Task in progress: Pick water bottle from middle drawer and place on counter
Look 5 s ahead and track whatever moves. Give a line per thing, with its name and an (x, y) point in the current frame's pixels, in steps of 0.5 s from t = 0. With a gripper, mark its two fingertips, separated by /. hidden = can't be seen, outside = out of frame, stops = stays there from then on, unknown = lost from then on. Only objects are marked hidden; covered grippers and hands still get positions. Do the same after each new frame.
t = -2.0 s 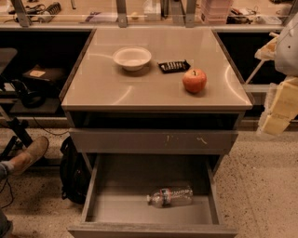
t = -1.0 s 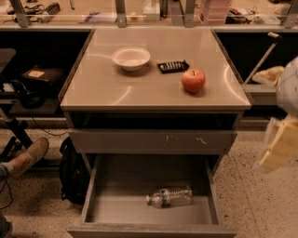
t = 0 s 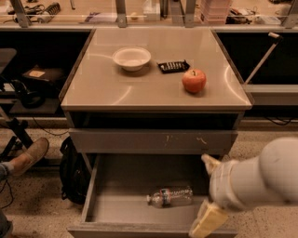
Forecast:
robot gripper with yellow fingers: (203, 157)/(193, 235) (193, 172)/(186, 236) (184, 188)/(180, 236) (177, 174)/(170, 229) (164, 147)/(149, 202) (164, 151)/(150, 206) (168, 156)/(151, 206) (169, 157)/(153, 206) (170, 158)/(155, 206) (178, 166)/(165, 215) (186, 168)/(171, 214)

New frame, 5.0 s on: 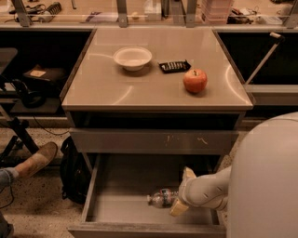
clear plastic water bottle: (170, 197) (170, 197) (170, 197) (170, 197) (168, 196) (167, 194) (169, 190) (168, 189) (168, 181) (164, 161) (168, 159)
robot gripper with yellow fingers: (186, 168)/(171, 214) (183, 169)/(169, 213) (176, 174)/(164, 216) (174, 177)/(162, 216) (173, 181)/(162, 212) (172, 183)/(162, 207) (173, 180)/(165, 200) (173, 179)/(166, 200) (173, 171)/(166, 194) (169, 150)/(161, 173) (173, 148)/(165, 171)

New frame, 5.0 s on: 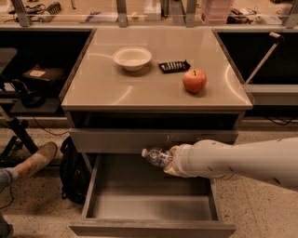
clear plastic water bottle: (168, 159) (177, 132) (186, 105) (187, 86) (173, 84) (141, 84) (108, 84) (121, 73) (146, 50) (143, 52) (137, 66)
robot gripper with yellow fingers: (173, 148)/(165, 171) (182, 119)/(176, 147) (191, 90)/(186, 124) (193, 71)/(190, 107) (182, 69)/(177, 104) (143, 68)/(147, 99) (105, 66)/(116, 95) (119, 57)/(130, 84) (145, 36)/(157, 60) (141, 38)/(153, 62) (136, 53)/(147, 75)

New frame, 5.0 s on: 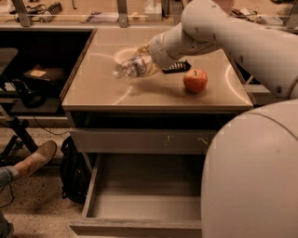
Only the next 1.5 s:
clear plastic water bottle: (137, 66) (138, 68) (137, 67) (145, 72)
robot gripper with yellow fingers: (136, 53)/(147, 75) (136, 54)/(147, 77) (136, 54)/(147, 76) (133, 39)/(151, 86)

